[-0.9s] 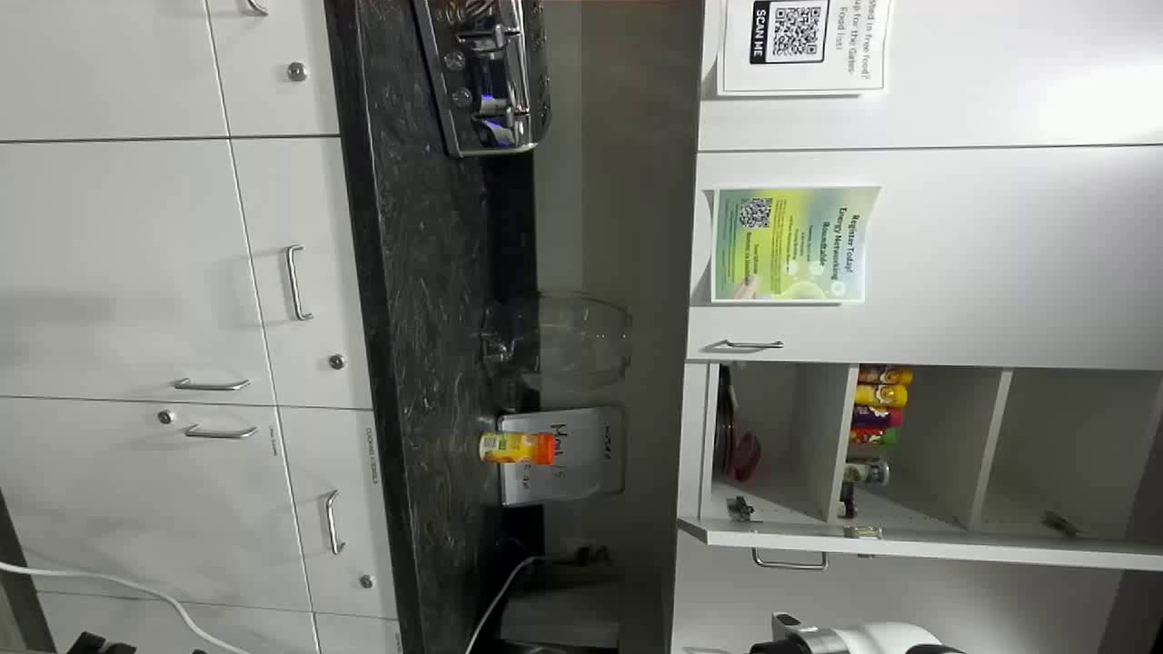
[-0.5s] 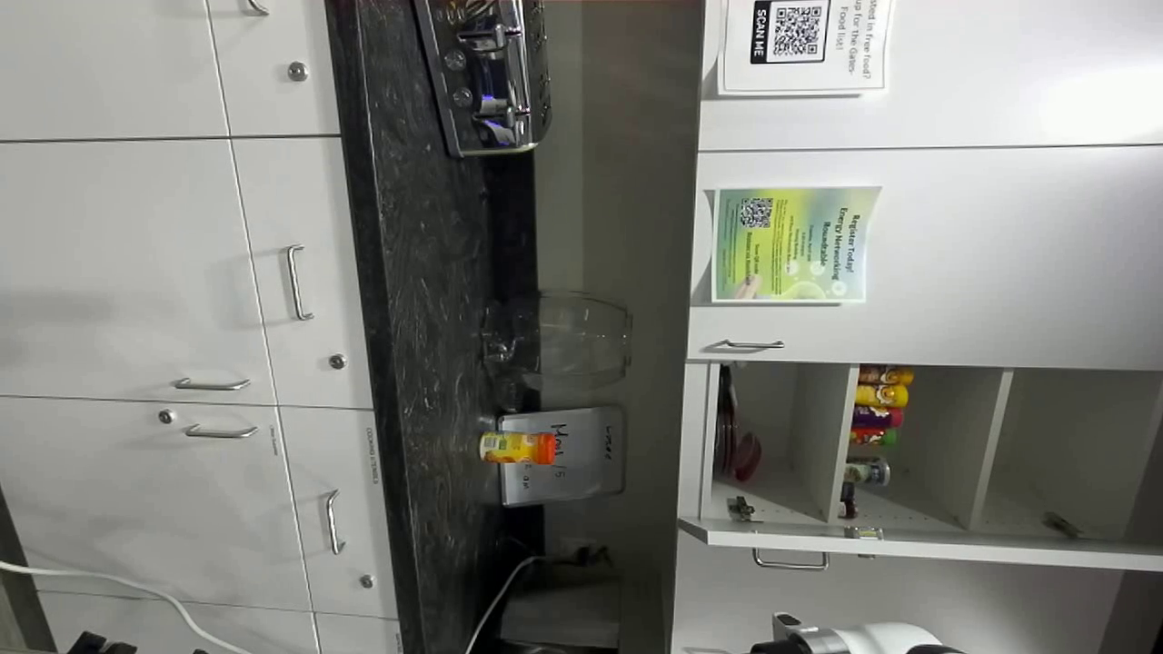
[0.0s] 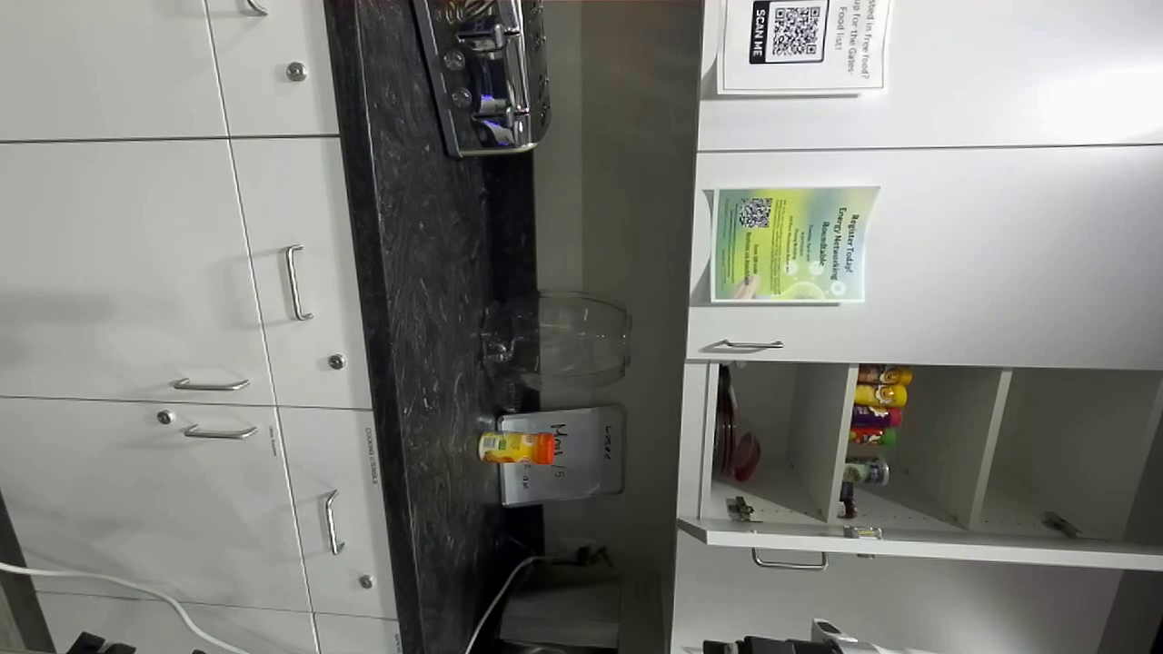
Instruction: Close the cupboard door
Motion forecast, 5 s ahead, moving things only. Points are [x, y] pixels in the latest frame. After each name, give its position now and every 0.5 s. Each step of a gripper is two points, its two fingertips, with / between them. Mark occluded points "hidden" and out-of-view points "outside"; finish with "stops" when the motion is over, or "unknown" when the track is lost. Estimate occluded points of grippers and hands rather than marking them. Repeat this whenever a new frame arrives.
gripper: outside/[704, 649] [746, 644]/[767, 619] [799, 599]/[830, 571] [851, 583]/[888, 557] [858, 585]/[896, 561] [864, 588]/[902, 563] [867, 590]/[906, 566] [876, 584]/[899, 569] [890, 564]/[891, 563] stops

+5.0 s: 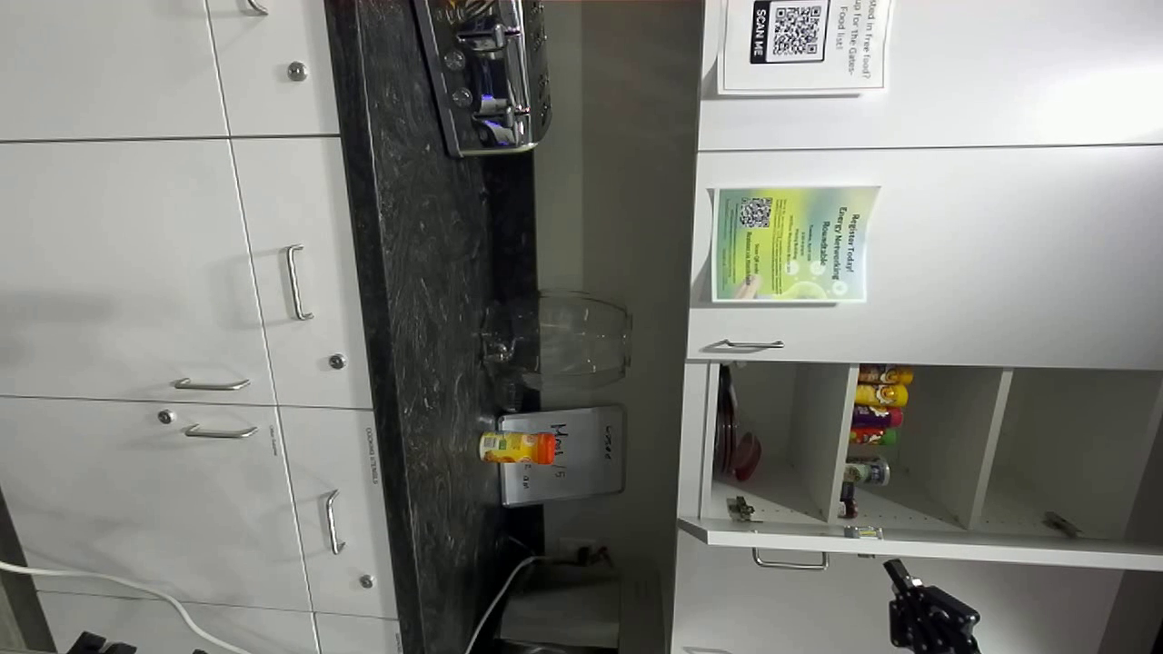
white cupboard door with metal handle: [941, 543] [940, 528] [940, 513] [938, 492] [934, 472] [929, 460] stops
gripper: [891, 560]/[891, 560] [886, 536]/[887, 536] [882, 496]/[882, 496] [878, 460]/[878, 460] [861, 427]/[861, 427] [848, 402]/[848, 402] [837, 390]/[837, 390] [830, 387]/[830, 387] [837, 404]/[837, 403] [865, 448]/[865, 448] [872, 464]/[872, 464]

